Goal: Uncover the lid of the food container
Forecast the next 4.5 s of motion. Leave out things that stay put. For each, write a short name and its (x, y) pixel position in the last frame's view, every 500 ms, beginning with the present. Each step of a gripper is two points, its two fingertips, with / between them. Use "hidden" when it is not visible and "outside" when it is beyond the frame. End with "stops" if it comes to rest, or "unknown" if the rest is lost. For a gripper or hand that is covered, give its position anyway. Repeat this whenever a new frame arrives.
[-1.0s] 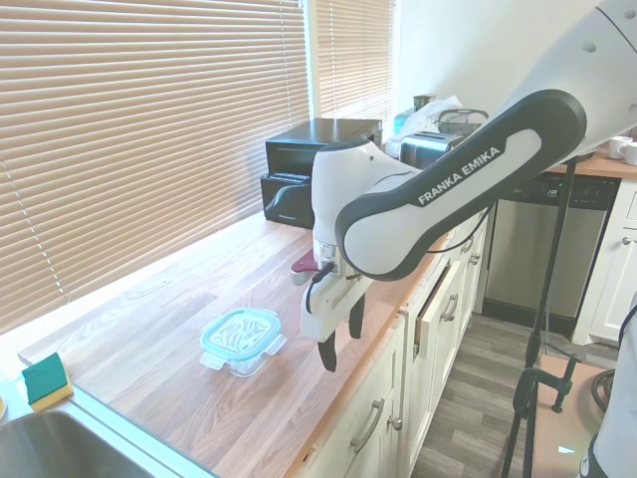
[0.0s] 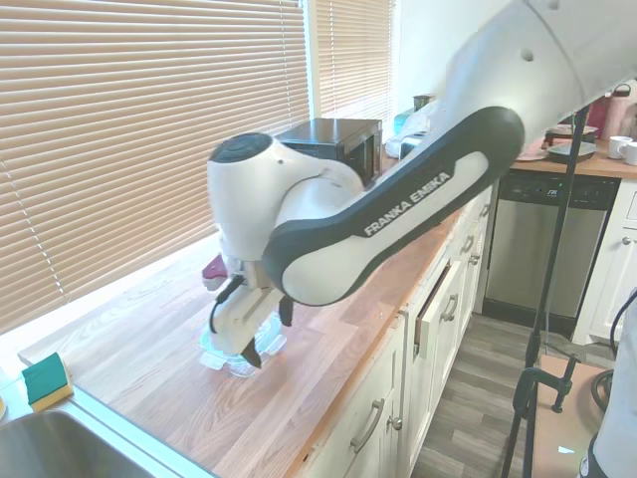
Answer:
clear lid with teal rim: (242, 335) (242, 335) (242, 335) (242, 335) (242, 335) (240, 334) (245, 323) (263, 296) (303, 295) (325, 300)
robot gripper: (259, 367)/(288, 326) (217, 381)/(249, 335) (209, 380)/(235, 334) (212, 376)/(234, 331) (213, 374)/(235, 331) (217, 355)/(228, 340) (221, 323)/(229, 313) (246, 277)/(253, 269) (297, 273)/(306, 265) (329, 283)/(342, 271)

